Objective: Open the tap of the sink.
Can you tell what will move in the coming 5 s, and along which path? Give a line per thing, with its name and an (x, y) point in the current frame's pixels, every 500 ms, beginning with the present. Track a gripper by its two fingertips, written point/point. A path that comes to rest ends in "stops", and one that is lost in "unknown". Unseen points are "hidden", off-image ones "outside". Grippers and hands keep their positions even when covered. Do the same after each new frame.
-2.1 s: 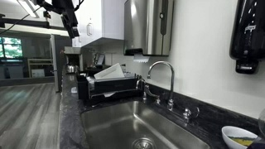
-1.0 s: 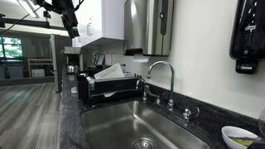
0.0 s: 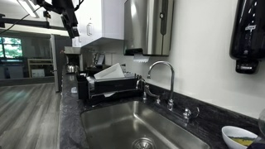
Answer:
black two-finger gripper: (72, 38)/(77, 36) (72, 38)/(77, 36) (72, 38)/(77, 36) (80, 40)/(86, 38) (96, 50)/(105, 48) (97, 51)/(107, 50) (99, 53)/(111, 51) (110, 65)/(125, 64) (121, 74)/(140, 72) (124, 74)/(142, 72) (131, 80)/(151, 77)

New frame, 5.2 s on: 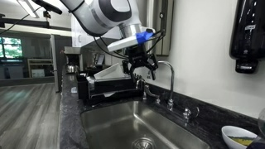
black two-finger gripper: (134, 82)/(154, 79) (147, 92)/(169, 89) (156, 95)/(179, 92) (159, 95)/(182, 92) (164, 98)/(187, 94) (172, 104)/(196, 100) (181, 110)/(204, 106) (183, 115)/(205, 110) (180, 116)/(202, 112) (177, 117)/(199, 113) (174, 115)/(196, 113)

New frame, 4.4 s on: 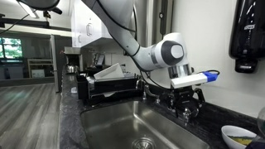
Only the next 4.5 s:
chrome tap handle: (192, 113) (190, 113) (189, 113) (188, 113) (187, 113) (185, 112) (184, 112) stops
black two-finger gripper: (177, 117)/(200, 113) (175, 116)/(197, 113) (173, 114)/(194, 113) (171, 114)/(192, 114) (169, 113)/(190, 114) (166, 113)/(186, 114) (163, 112)/(183, 114) (158, 107)/(178, 108) (149, 97)/(170, 97) (141, 86)/(163, 86)

